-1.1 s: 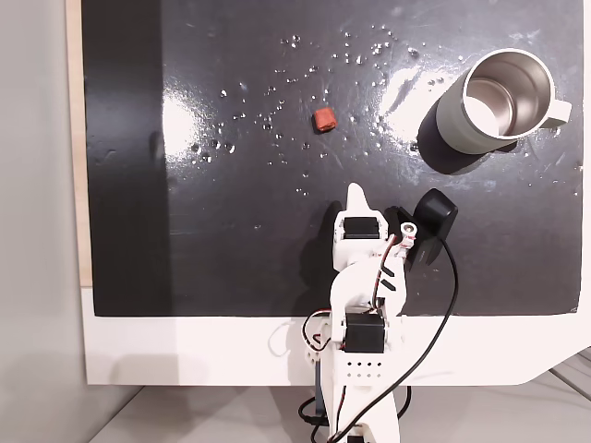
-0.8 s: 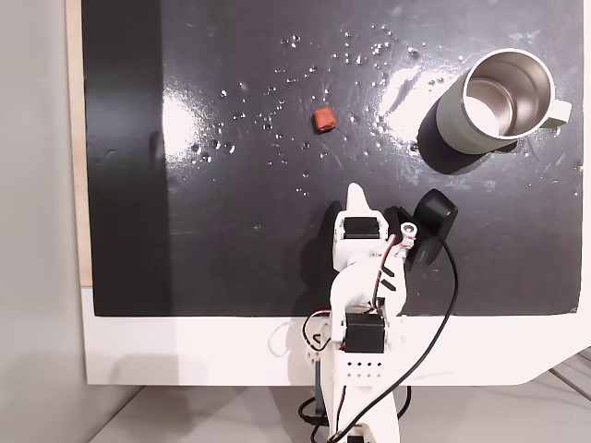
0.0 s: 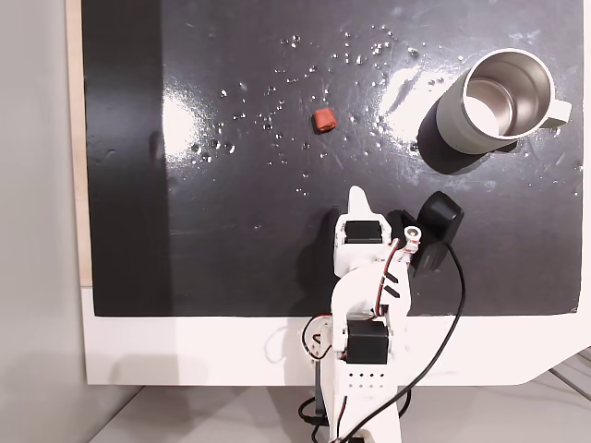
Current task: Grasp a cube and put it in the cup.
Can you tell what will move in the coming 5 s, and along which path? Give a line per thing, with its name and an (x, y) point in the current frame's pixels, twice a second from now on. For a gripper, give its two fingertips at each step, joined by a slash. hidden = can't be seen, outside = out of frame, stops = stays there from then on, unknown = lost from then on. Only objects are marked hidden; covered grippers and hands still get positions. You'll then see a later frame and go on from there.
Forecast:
gripper: (360, 190)/(360, 190) (353, 160)/(353, 160) (341, 136)/(341, 136) (317, 130)/(317, 130) (299, 139)/(299, 139) (313, 138)/(312, 125) (323, 134)/(321, 92) (330, 145)/(329, 106) (331, 138)/(329, 100) (332, 136)/(330, 99) (332, 133)/(329, 97)

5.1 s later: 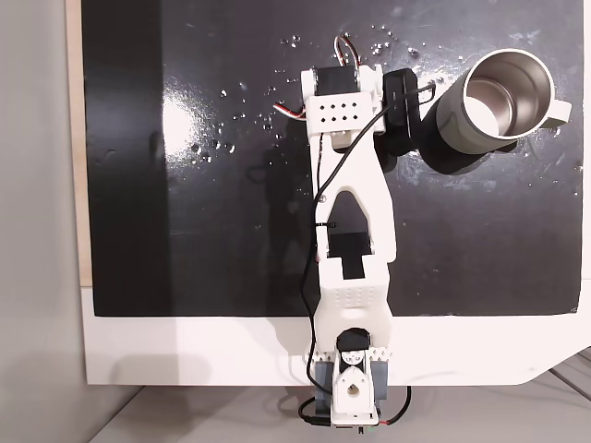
small red cube: hidden hidden hidden hidden hidden (392, 70) (443, 81) (494, 93) (519, 102) (505, 107) (491, 112)
gripper: (332, 134)/(329, 100) (332, 132)/(331, 116) (332, 126)/(331, 115) (332, 105)/(332, 93) (335, 88)/(334, 74) (405, 81)/(409, 66) (515, 116)/(525, 103) (525, 126)/(533, 114) (530, 111)/(538, 99) (529, 111)/(548, 82) (529, 111)/(554, 72)

